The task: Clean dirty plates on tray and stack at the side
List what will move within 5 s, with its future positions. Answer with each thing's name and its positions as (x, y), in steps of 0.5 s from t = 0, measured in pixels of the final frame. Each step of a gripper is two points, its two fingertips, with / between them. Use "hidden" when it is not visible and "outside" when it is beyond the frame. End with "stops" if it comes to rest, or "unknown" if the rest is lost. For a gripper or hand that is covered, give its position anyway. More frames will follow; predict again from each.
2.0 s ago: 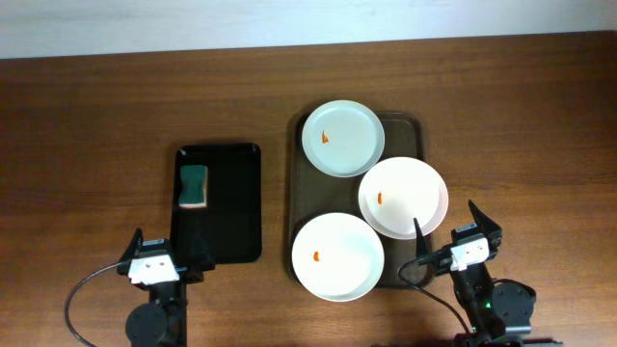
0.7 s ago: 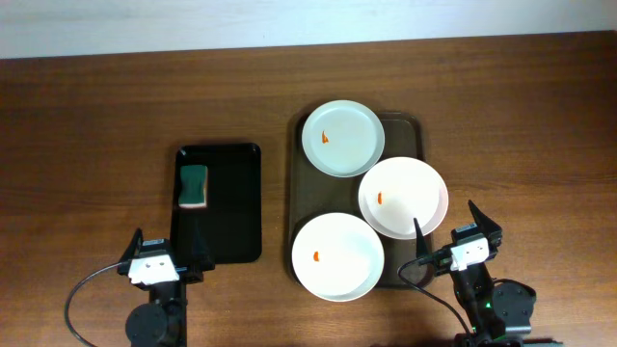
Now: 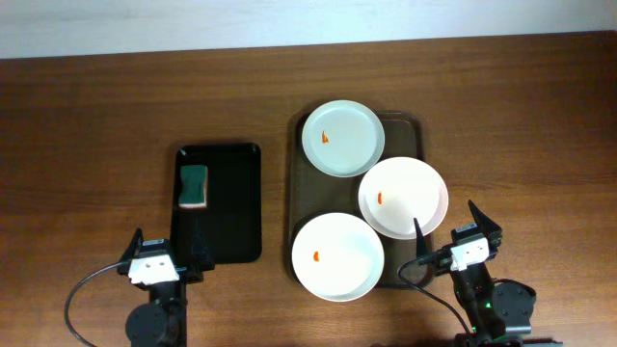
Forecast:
robot's left gripper: (141, 230)/(193, 222) (141, 230)/(193, 222) (141, 230)/(193, 222) (141, 230)/(193, 222) (141, 230)/(193, 222) (141, 230)/(193, 222) (141, 230)/(193, 222) (141, 230)/(193, 222) (147, 217)/(203, 217) (160, 153)/(214, 153) (190, 193)/(207, 192)
robot's right gripper: (417, 220)/(468, 203) (417, 220)/(468, 203) (417, 220)/(468, 203) (417, 220)/(468, 203) (417, 220)/(468, 203) (417, 220)/(468, 203) (417, 220)/(468, 203) (417, 220)/(468, 203) (406, 223)/(456, 198) (398, 149)/(438, 131) (381, 159)/(417, 154)

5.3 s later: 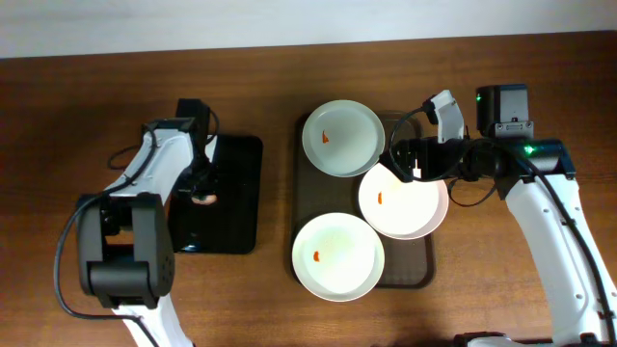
pale blue plate: (343, 138) (343, 138) (343, 138) (342, 144) (343, 150) (351, 144) (357, 137) (258, 159) (229, 163) (260, 149) (424, 111)
pale pink plate: (403, 198) (403, 198) (403, 198) (407, 202) (410, 207) stops
green and orange sponge: (203, 189) (253, 143) (303, 96) (314, 129) (310, 154) (235, 152) (213, 180) (215, 185) stops
robot's left gripper: (203, 193)/(209, 193) (210, 190)/(210, 190) (297, 95)/(297, 95) (345, 139)/(345, 139) (309, 143)/(309, 143) (226, 140)/(226, 140) (213, 182)/(218, 181) (24, 190)/(77, 157) (17, 194)/(70, 159) stops
robot's right gripper: (382, 159)/(417, 154) (387, 153)/(420, 148) (381, 137)/(393, 137) (383, 148)/(385, 149) (378, 153)/(378, 153) (391, 135)/(391, 135) (398, 128)/(398, 128) (277, 138)/(277, 138) (227, 126)/(227, 125) (251, 132)/(252, 131) (520, 113)/(520, 113)

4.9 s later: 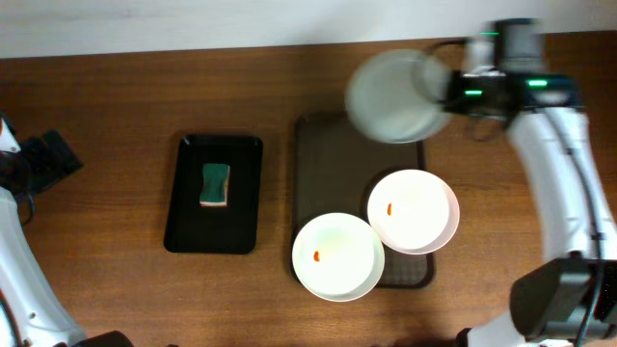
pale blue plate: (399, 95) (522, 173) stops
pale pink plate: (413, 211) (413, 211) (387, 190) (361, 169) (356, 172) stops
green and orange sponge: (215, 185) (215, 185) (215, 185) (215, 185) (215, 185) (214, 188) (213, 190) (216, 190) (218, 196) stops
robot's left gripper: (17, 194)/(70, 160) (17, 194)/(70, 160) (17, 194)/(70, 160) (17, 194)/(70, 160) (23, 191)/(74, 156) (220, 181)/(223, 181) (208, 191)/(212, 190) (202, 209)/(202, 209) (214, 208)/(214, 208) (217, 192)/(218, 192) (213, 193)/(226, 193)
robot's right gripper: (444, 95)/(444, 95) (549, 181)/(564, 201) (456, 225)/(469, 230) (402, 171)/(402, 171) (382, 161)/(399, 161) (383, 166)/(400, 167) stops

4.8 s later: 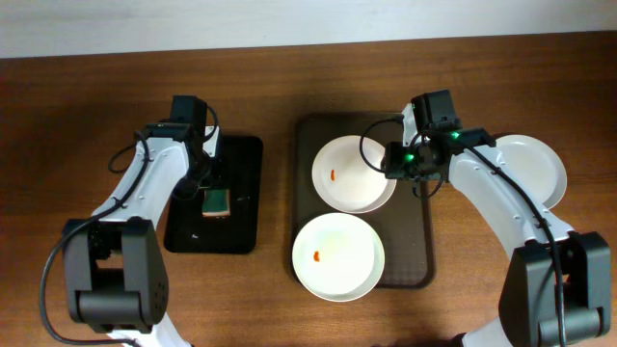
pale pink plate: (354, 173) (354, 173) (354, 173) (354, 173) (350, 174) (351, 176) (351, 162) (226, 167) (224, 150) (309, 142) (507, 129)
green and orange sponge: (216, 198) (216, 198) (254, 192) (349, 177) (294, 177) (239, 183) (206, 183) (206, 183) hidden hidden (206, 183)
robot's left gripper: (204, 185)/(226, 183) (217, 183)/(217, 183) (253, 134)/(253, 134) (353, 168)/(353, 168) (301, 134)/(301, 134) (205, 177)/(205, 177) (113, 159)/(165, 141) (58, 176)/(112, 148) stops
robot's right gripper: (381, 166)/(399, 167) (382, 166)/(399, 167) (393, 172)/(393, 172) (393, 175)/(393, 175) (390, 182)/(390, 182) (392, 180)/(392, 180) (389, 148)/(389, 148) (254, 138)/(254, 138) (238, 123)/(238, 122) (284, 124)/(284, 124) (559, 181)/(559, 182)

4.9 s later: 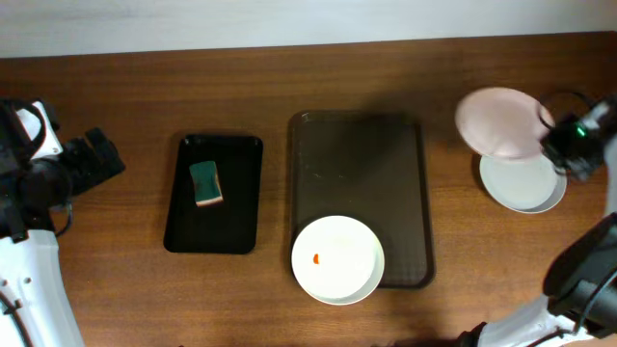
pale pink plate: (504, 123) (517, 153) (524, 172) stops
cream white plate: (337, 260) (337, 260) (347, 232) (362, 190) stops
green and orange sponge: (206, 183) (206, 183) (206, 183) (207, 184) (207, 187) (210, 191) (212, 193) (211, 194) (258, 173) (327, 179) hidden
robot's left gripper: (57, 177)/(112, 148) (57, 177)/(112, 148) (57, 177)/(112, 148) (57, 177)/(112, 148) (192, 177)/(215, 172) (202, 186)/(222, 182) (217, 186)/(219, 185) (215, 189)/(215, 189) (229, 156)/(229, 156) (362, 183)/(362, 183) (323, 168)/(323, 168)
robot's right gripper: (546, 156)/(547, 156) (469, 141)/(486, 152) (378, 248)/(378, 248) (391, 177)/(417, 177) (384, 173)/(409, 173) (384, 173)/(409, 173) (384, 173)/(409, 173) (384, 173)/(409, 173) (401, 189)/(415, 190) (403, 190)/(404, 190) (396, 194)/(396, 194)

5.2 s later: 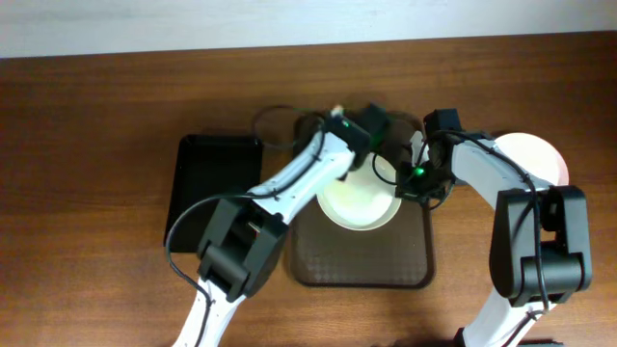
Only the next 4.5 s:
cream white plate: (360, 190) (361, 190) (362, 189) (317, 184) (203, 175) (302, 155) (400, 134) (496, 135) (527, 171) (524, 173)
green and orange sponge: hidden (235, 167) (217, 182) (216, 178) hidden hidden hidden (216, 178) stops
robot's left gripper: (312, 160)/(312, 160) (205, 155)/(205, 155) (194, 174)/(226, 168) (85, 185)/(138, 158) stops
robot's right gripper: (398, 196)/(398, 196) (399, 196)/(400, 196) (399, 193)/(404, 193) (348, 137)/(348, 137) (232, 141)/(232, 141) (217, 114)/(217, 113) (282, 142)/(282, 142) (556, 170)/(557, 170) (542, 155)/(558, 173) (387, 139)/(432, 137)

